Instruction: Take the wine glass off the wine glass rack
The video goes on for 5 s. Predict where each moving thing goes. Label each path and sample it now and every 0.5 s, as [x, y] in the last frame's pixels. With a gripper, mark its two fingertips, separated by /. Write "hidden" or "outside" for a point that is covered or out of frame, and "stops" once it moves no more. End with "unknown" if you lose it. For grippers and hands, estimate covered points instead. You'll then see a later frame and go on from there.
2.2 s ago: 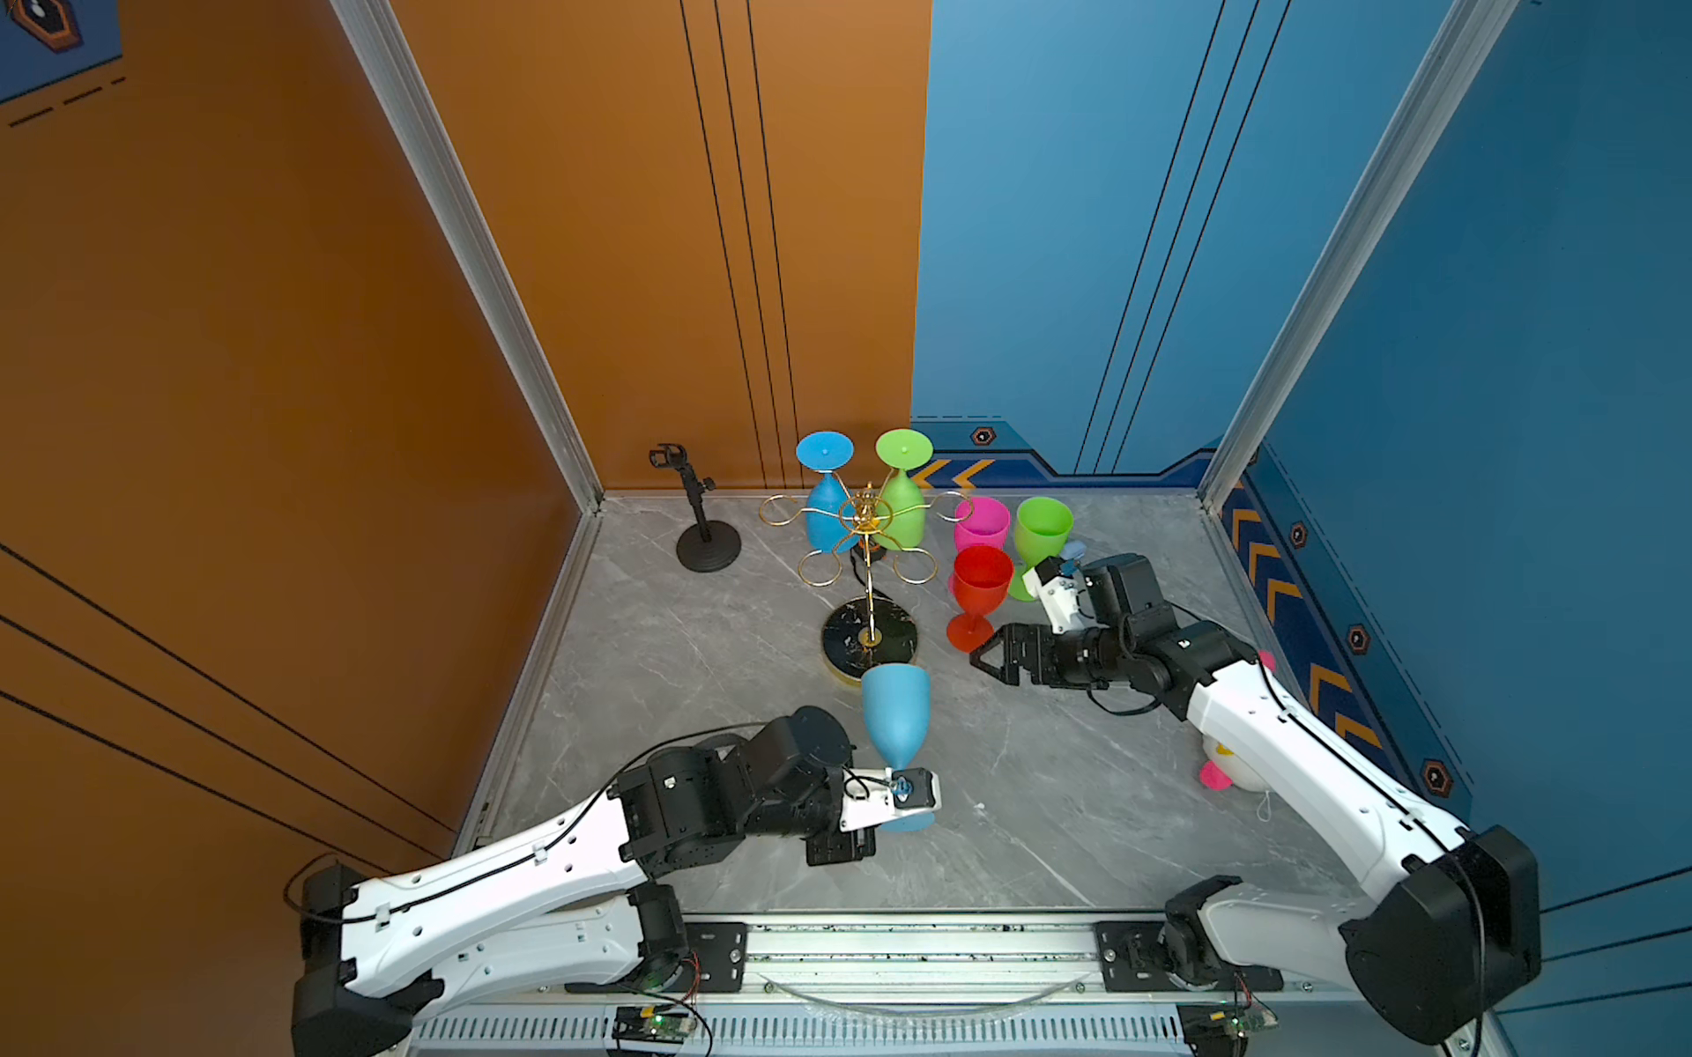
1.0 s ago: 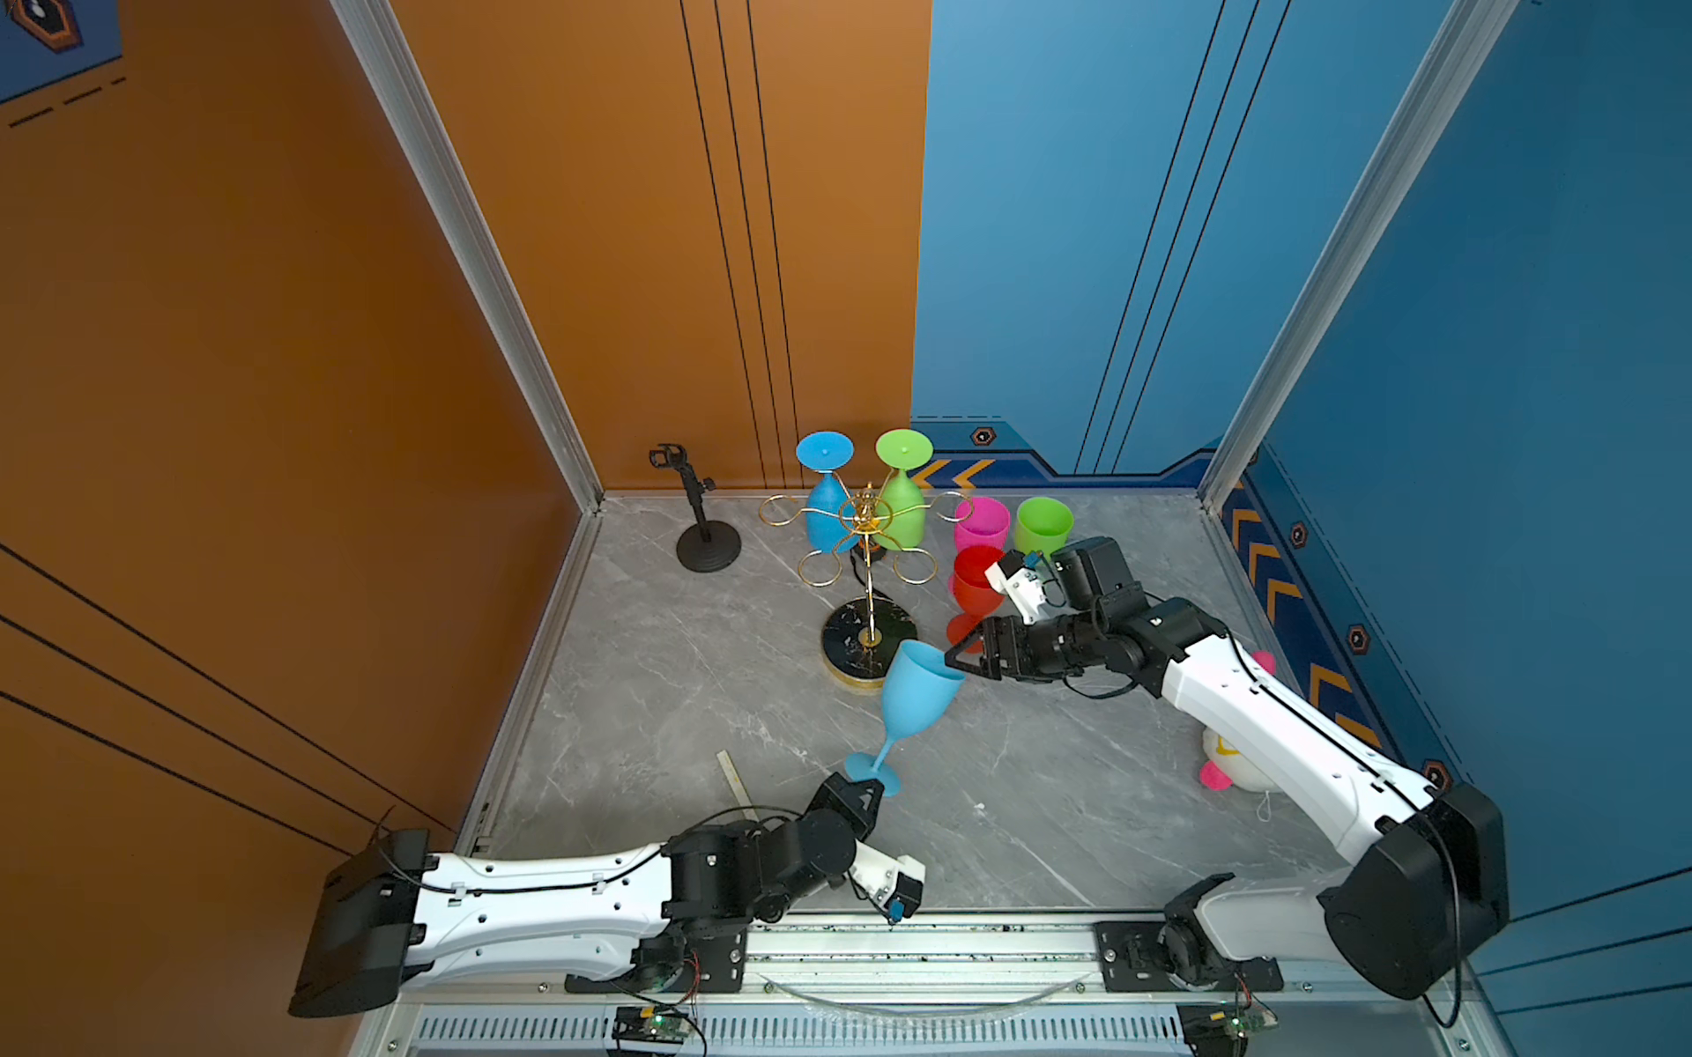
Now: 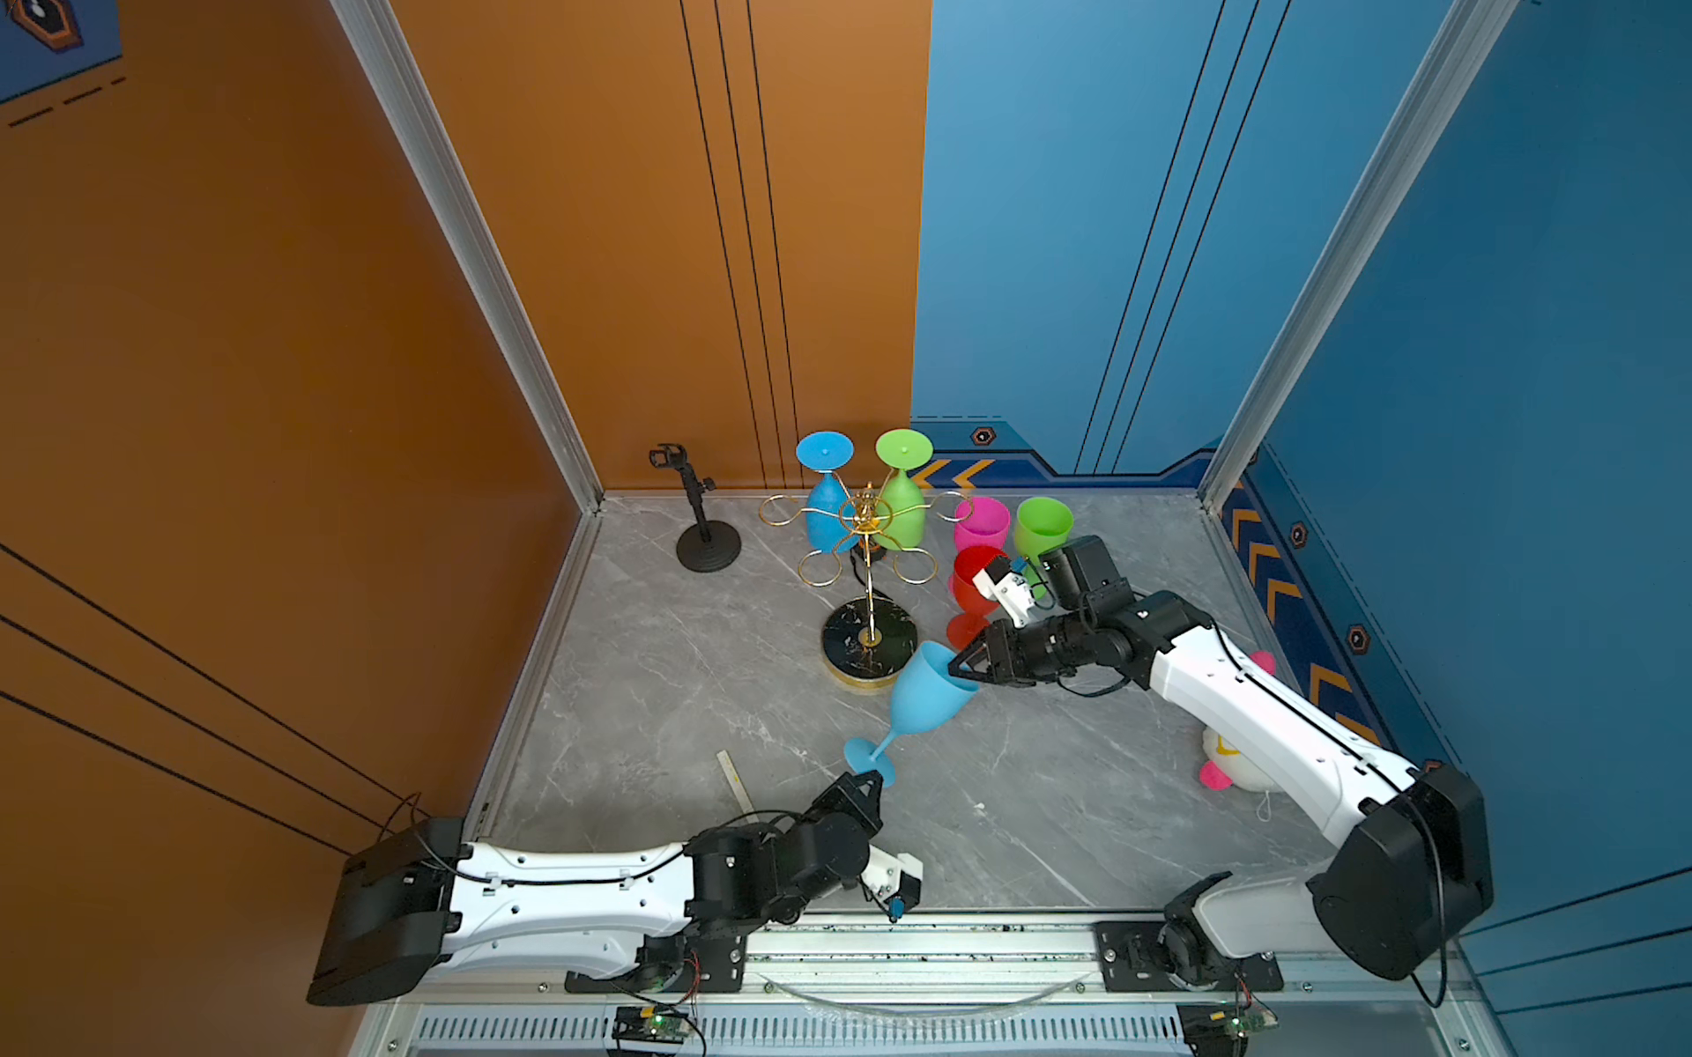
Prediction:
light blue wine glass: [917, 703] [920, 700] [923, 700] [940, 691] [983, 676] [1039, 645] [1058, 614] [1054, 599] [1046, 594] stops
robot's left gripper: [878, 775]/[876, 776] [877, 769]/[875, 770] [878, 768]/[874, 770] [890, 764]/[870, 780] [894, 718]/[891, 765] [808, 654]/[861, 709] [723, 643]/[798, 681] [696, 648]/[773, 673] stops
robot's right gripper: [950, 670]/[962, 672] [954, 674]/[959, 675] [961, 677]/[963, 677] [974, 667]/[976, 667] [1018, 654]/[1020, 654] [1086, 625]/[1088, 625] [1098, 590]/[1100, 590] [1088, 574]/[1089, 574] [1077, 574]/[1079, 574] [1070, 570]/[1077, 569] [1055, 569]/[1091, 567]

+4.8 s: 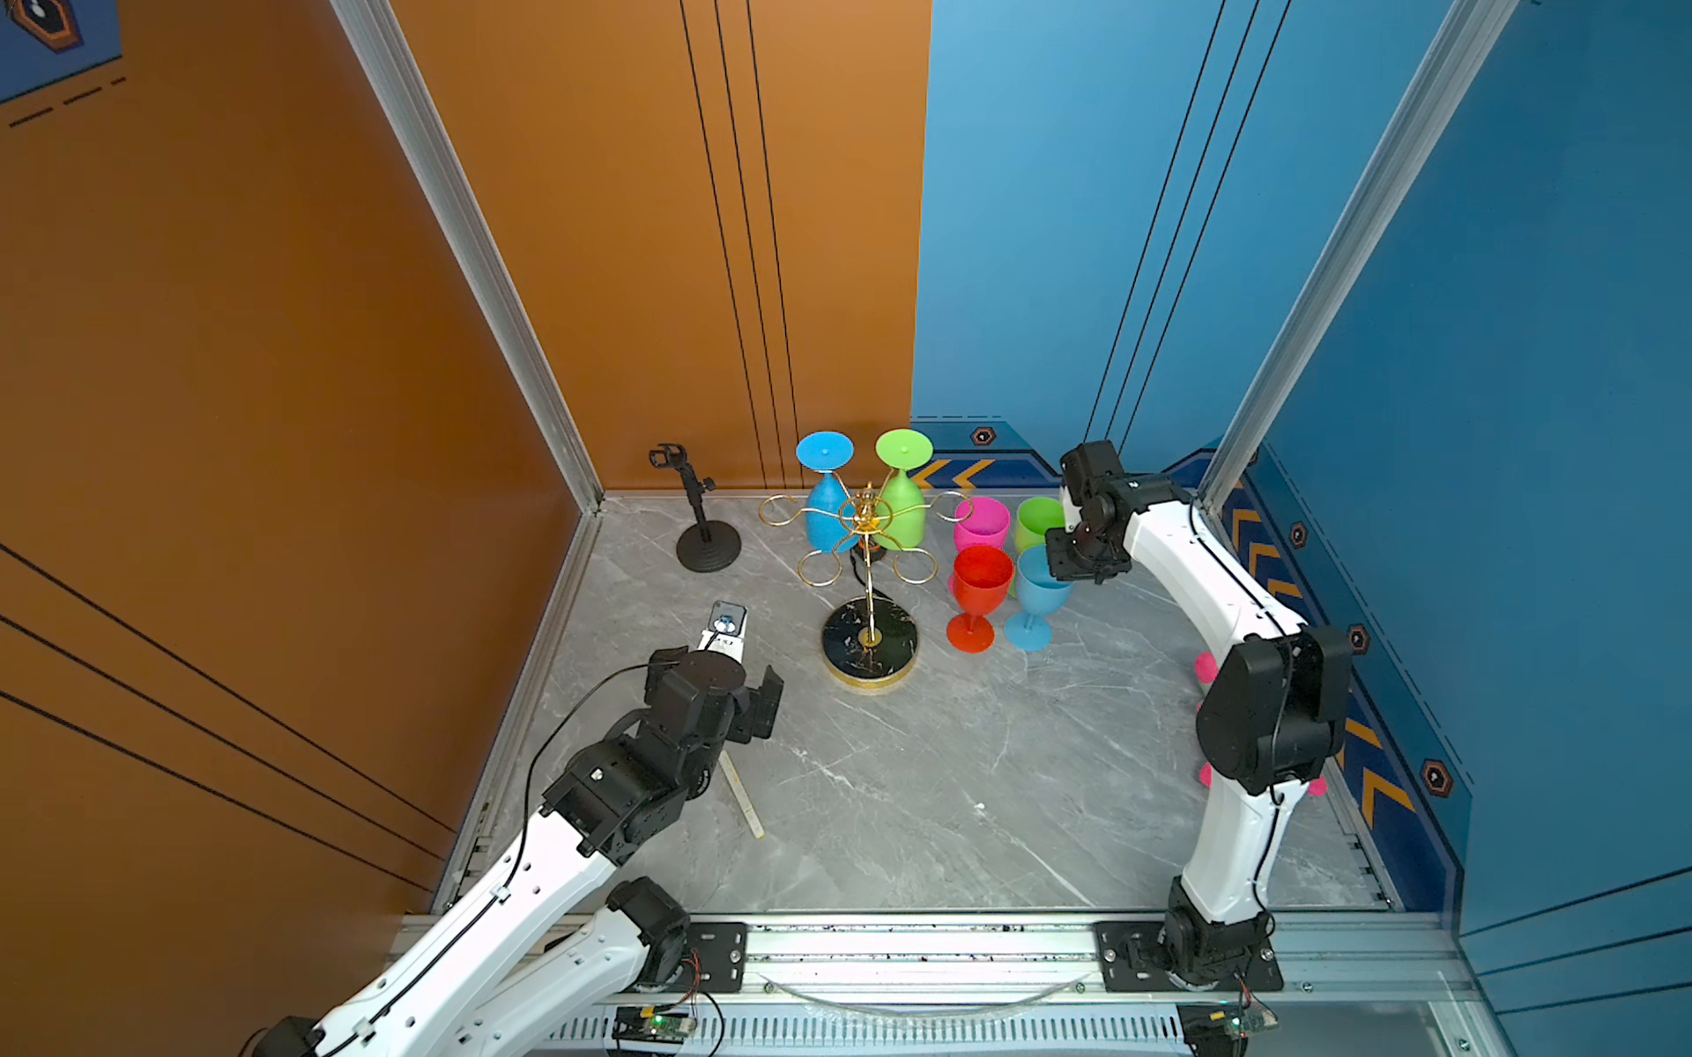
green wine glass: [901, 494] [901, 494] [901, 494] [901, 494] [901, 494] [901, 494] [906, 480] [906, 474] [903, 481] [912, 489] [941, 484]
robot's right gripper: [1059, 570]/[1082, 569] [1059, 546]/[1111, 544] [1005, 484]/[1042, 492] [947, 445]/[969, 460] [916, 441]/[932, 455] [916, 445]/[923, 453] [918, 441]/[920, 444] [916, 438]/[916, 439] [911, 445]/[911, 445] [916, 457]/[916, 458] [949, 452]/[950, 453]

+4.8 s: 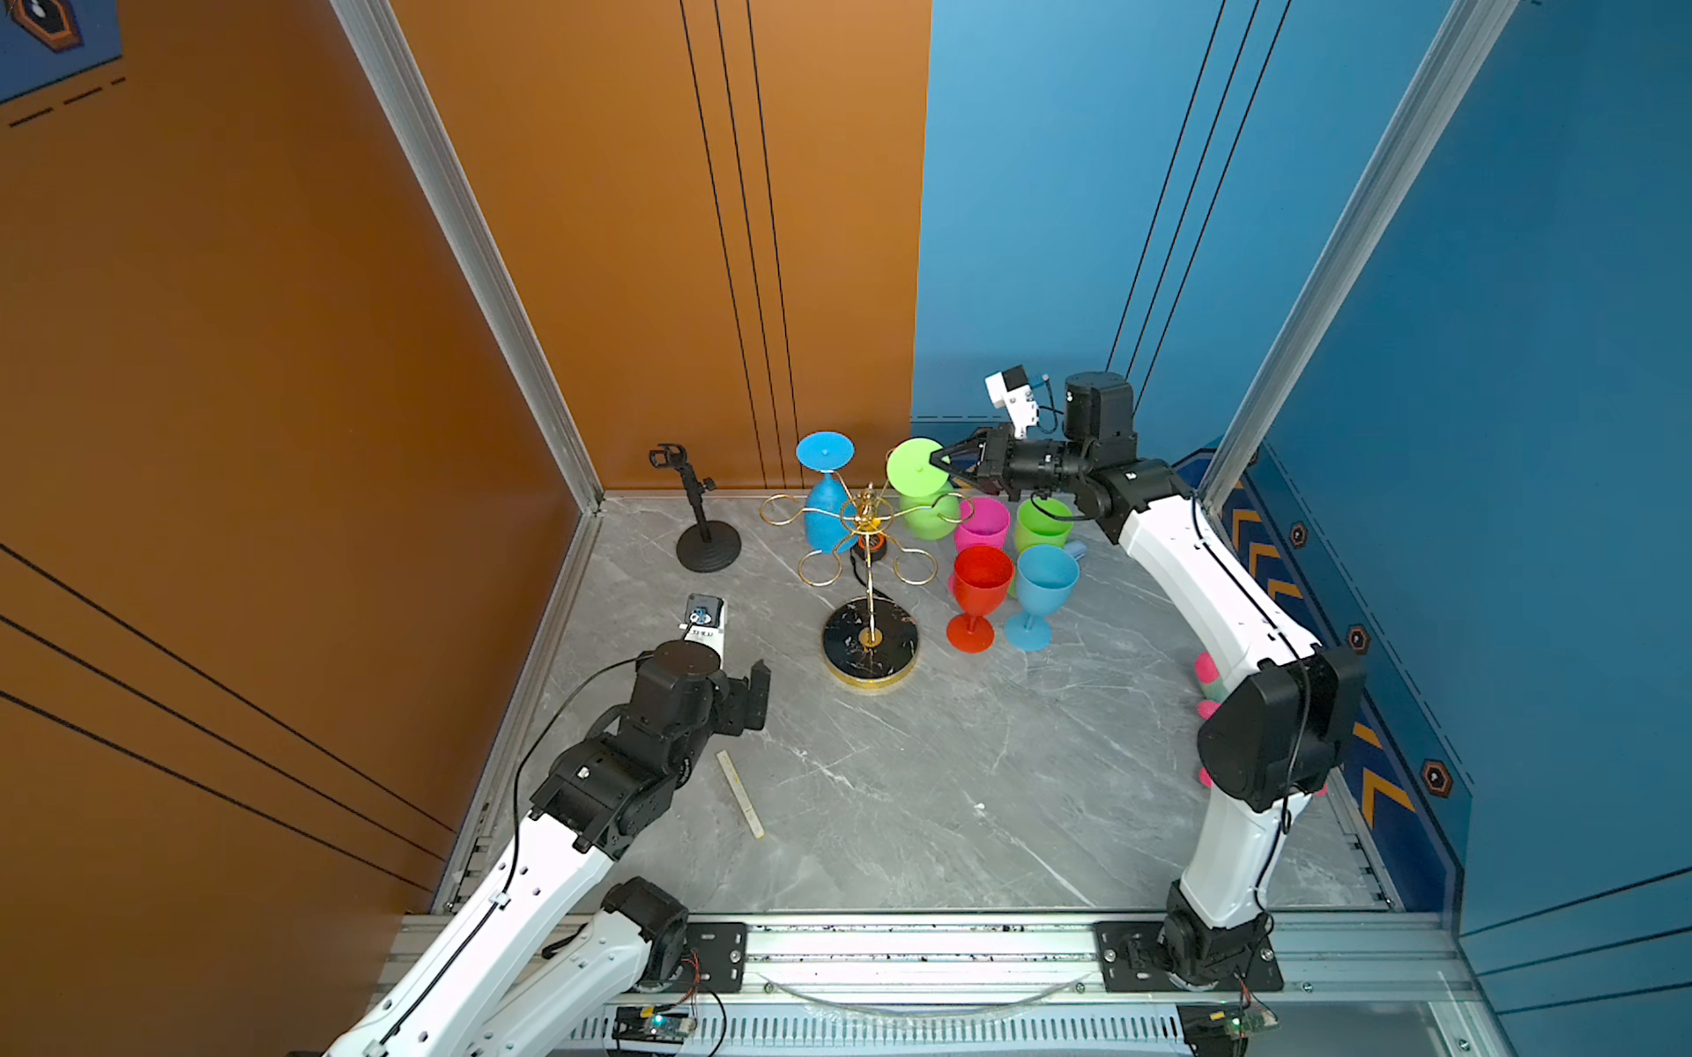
green wine glass: [923, 489] [978, 476] [1033, 526] [1001, 628] [943, 682] [916, 676] [906, 676] [907, 679] [909, 689] [907, 716] [904, 721]
robot's left gripper: [681, 653]/[759, 665] [695, 649]/[771, 663] [746, 647]/[814, 673] [835, 666]/[872, 704] [877, 689]/[888, 727] [883, 699]/[889, 727] [884, 708]/[886, 714] [885, 709]/[885, 711] [891, 718]/[892, 720] [891, 775]/[892, 779] [887, 807]/[887, 811]
robot's right gripper: [934, 458]/[934, 459] [986, 447]/[987, 447] [1055, 494]/[1056, 495] [999, 642]/[1000, 641] [936, 694]/[937, 693] [914, 687]/[915, 685] [909, 689]/[909, 688] [909, 689]/[910, 687] [959, 660]/[977, 639] [982, 633]/[1015, 631] [972, 637]/[1008, 638]

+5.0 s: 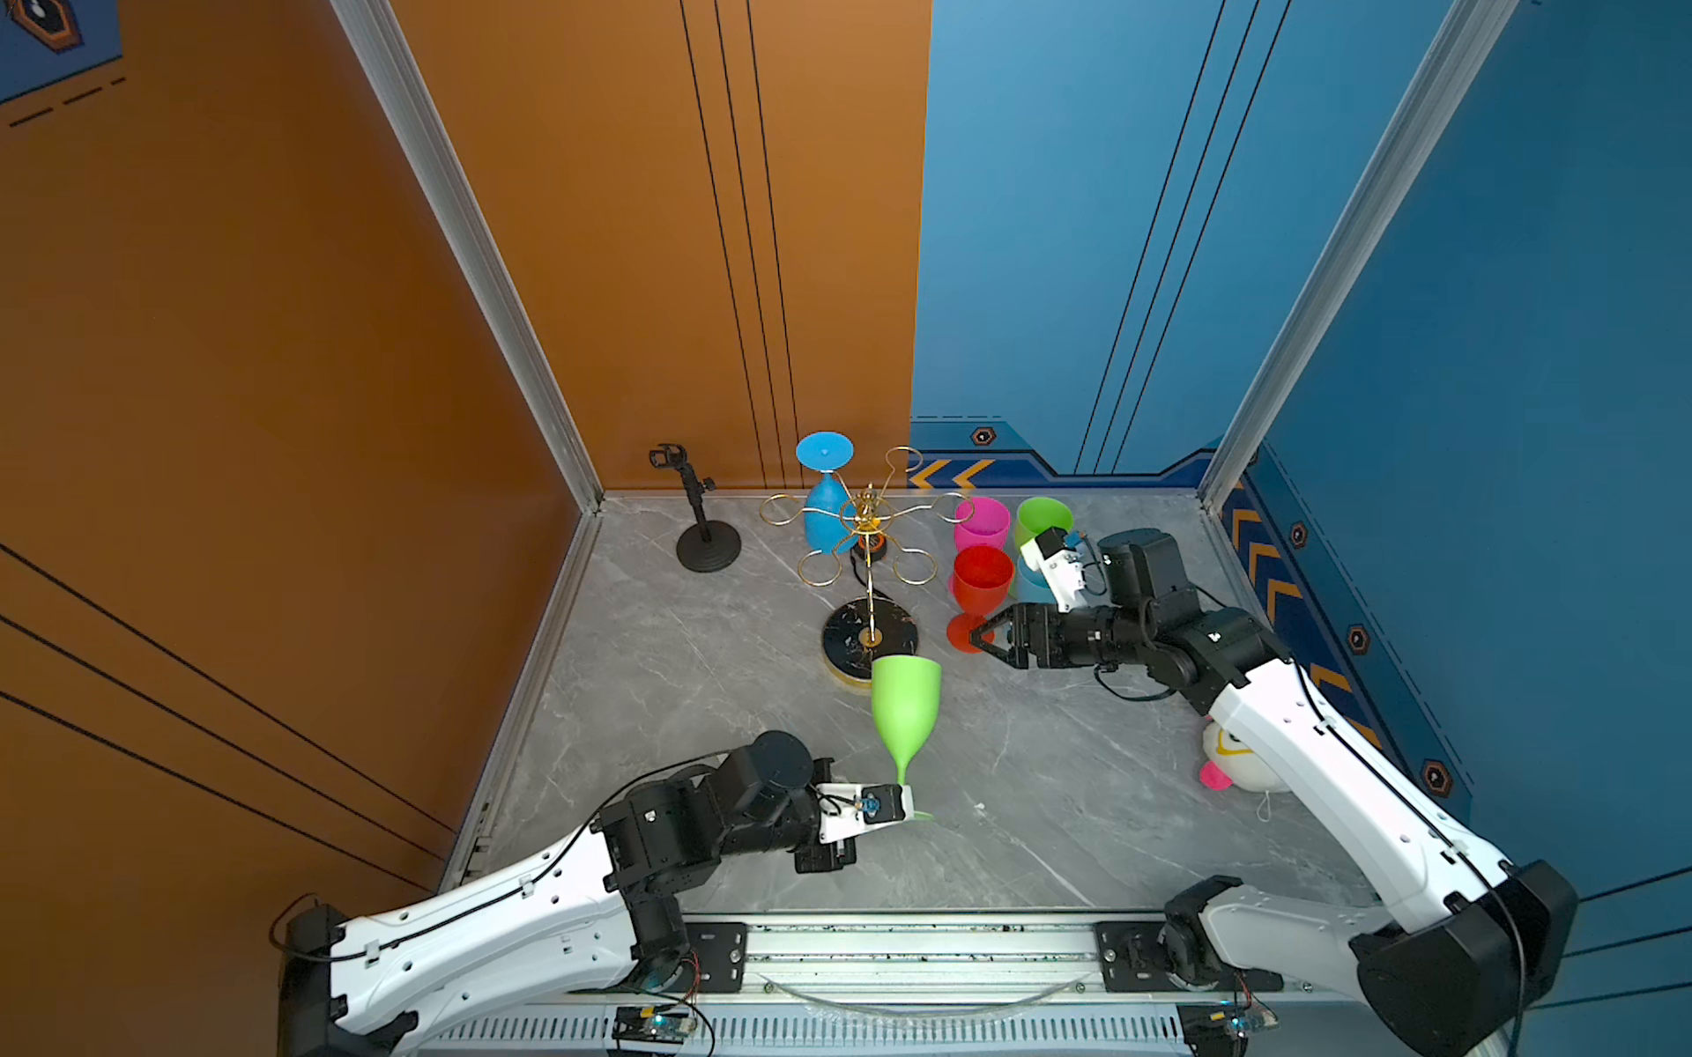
green wine glass: [904, 721] [902, 708] [901, 699] [904, 700] [906, 700] [935, 681] [976, 658] stops
robot's left gripper: [887, 807]/[887, 811] [873, 796]/[872, 799] [861, 770]/[860, 772] [853, 762]/[852, 764] [853, 760]/[851, 764] [860, 745]/[854, 774] [823, 671]/[865, 736] [755, 644]/[825, 693] [717, 640]/[793, 668] stops
robot's right gripper: [972, 637]/[1008, 638] [944, 635]/[977, 633] [930, 649]/[956, 645] [930, 659]/[940, 657] [934, 661]/[936, 661] [959, 648]/[961, 648] [1011, 629]/[1012, 629] stops

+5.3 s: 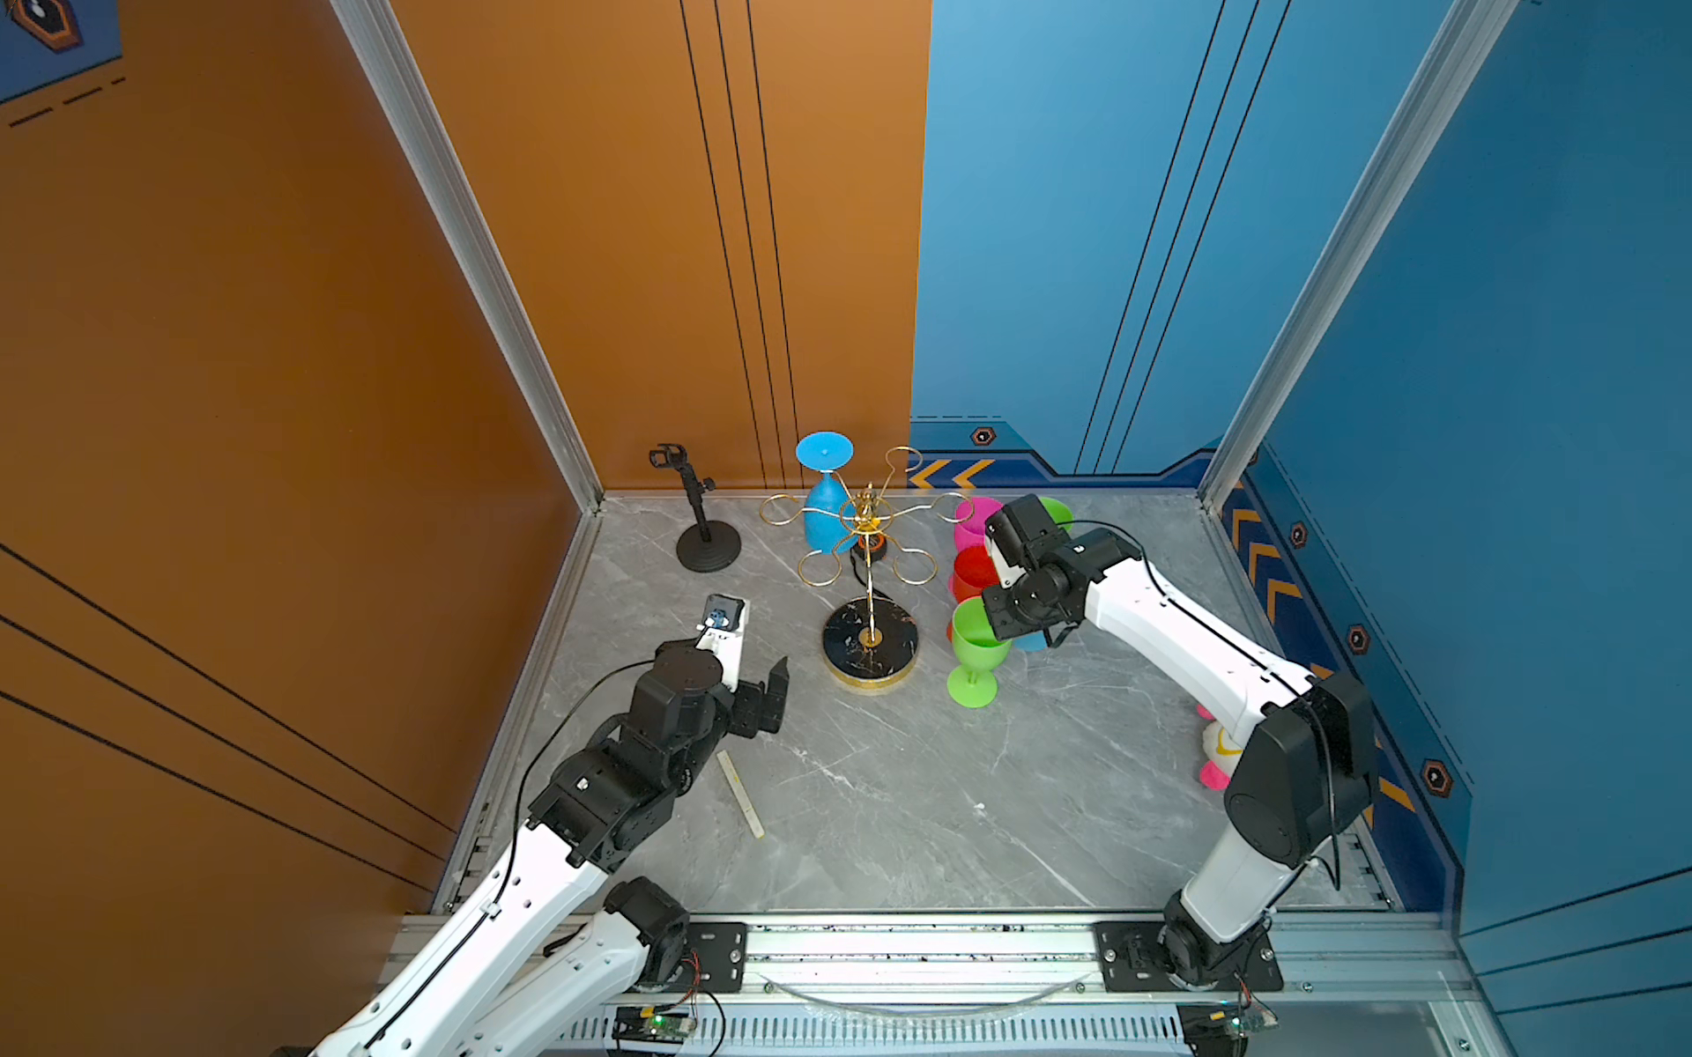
robot's left gripper: [707, 641]/[783, 661] [706, 641]/[782, 661] [678, 627]/[755, 635] [666, 547]/[732, 535] [707, 485]/[747, 466] [749, 462]/[773, 443] [775, 459]/[792, 442] [797, 458]/[810, 445] [805, 460]/[813, 450] [808, 453]/[811, 449] [811, 446]/[812, 444]
robot's right gripper: [1006, 617]/[1010, 616] [995, 620]/[1017, 614] [1003, 602]/[1060, 588] [998, 628]/[1052, 613] [994, 643]/[1046, 626] [1000, 649]/[1051, 634] stops

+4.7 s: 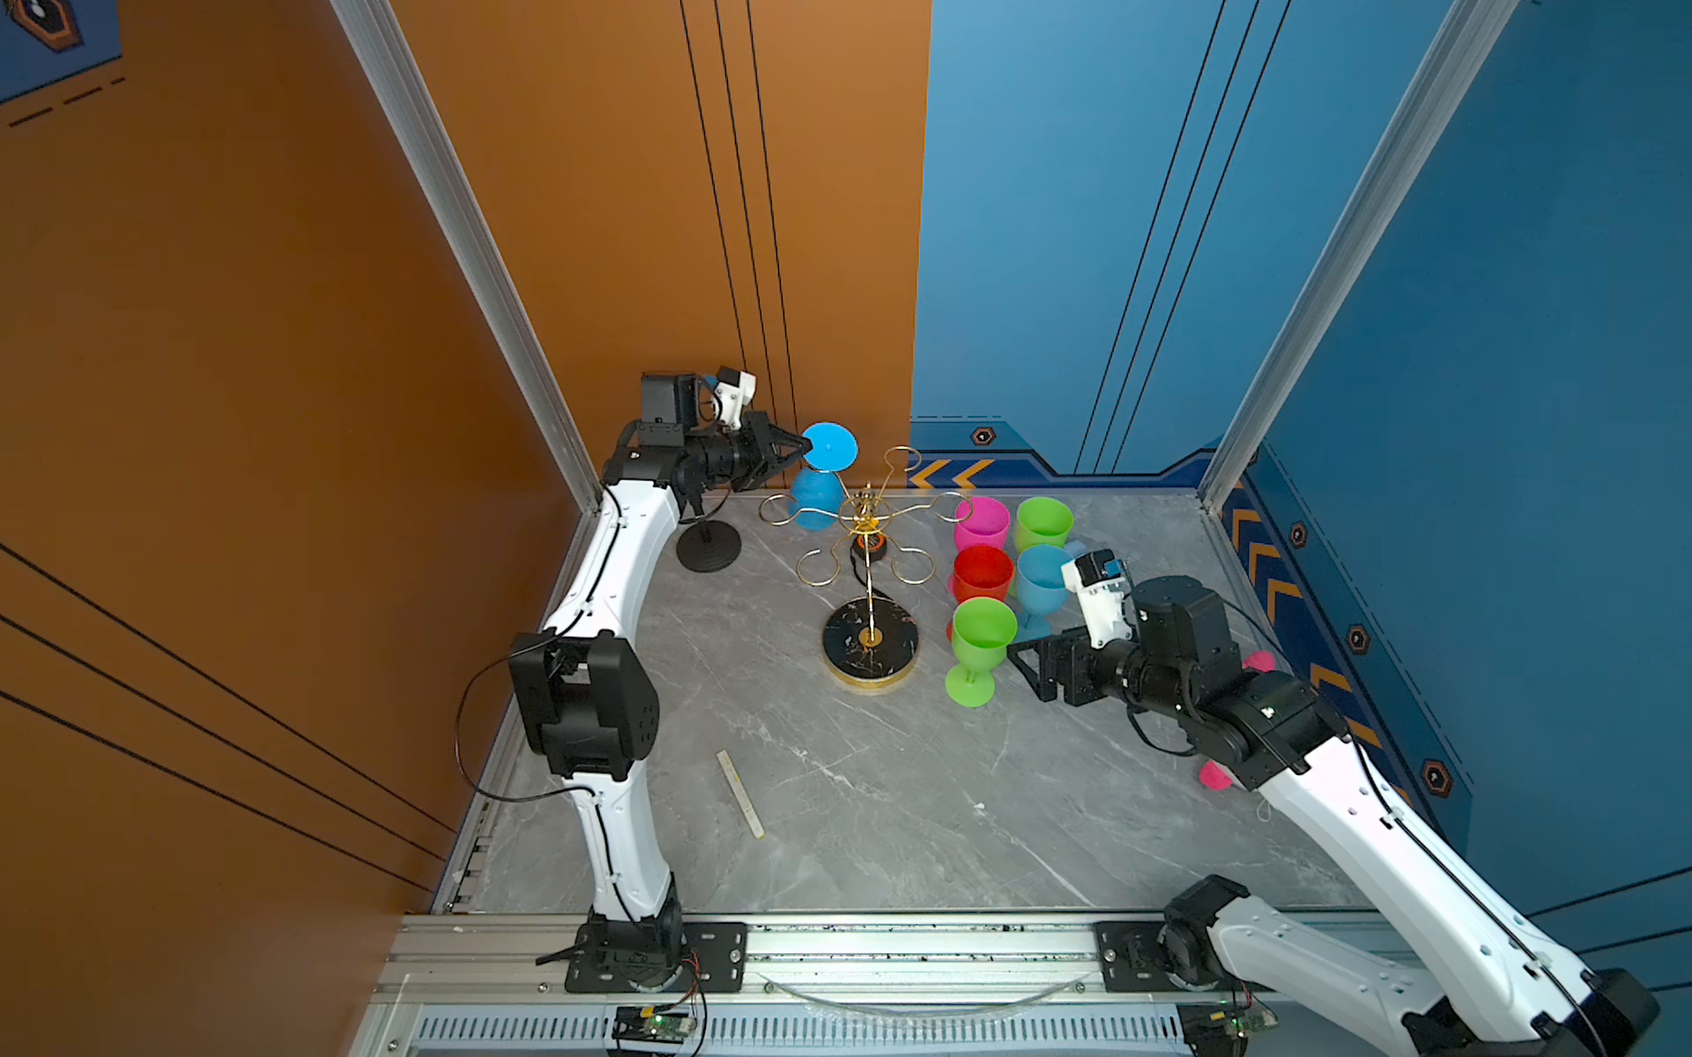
bright blue wine glass: [820, 478] [820, 478] [821, 478] [824, 485] [829, 492] [832, 494] [843, 486] [833, 460] [765, 465] [766, 533] [789, 614]
robot's left gripper: [810, 447]/[812, 445] [812, 446]/[813, 444] [811, 448]/[813, 446] [814, 447]/[815, 446] [814, 460]/[815, 458] [817, 458]/[818, 456] [831, 450]/[832, 448] [824, 425]/[825, 423] [755, 427]/[756, 425] [697, 471]/[698, 469] [726, 588]/[729, 587]

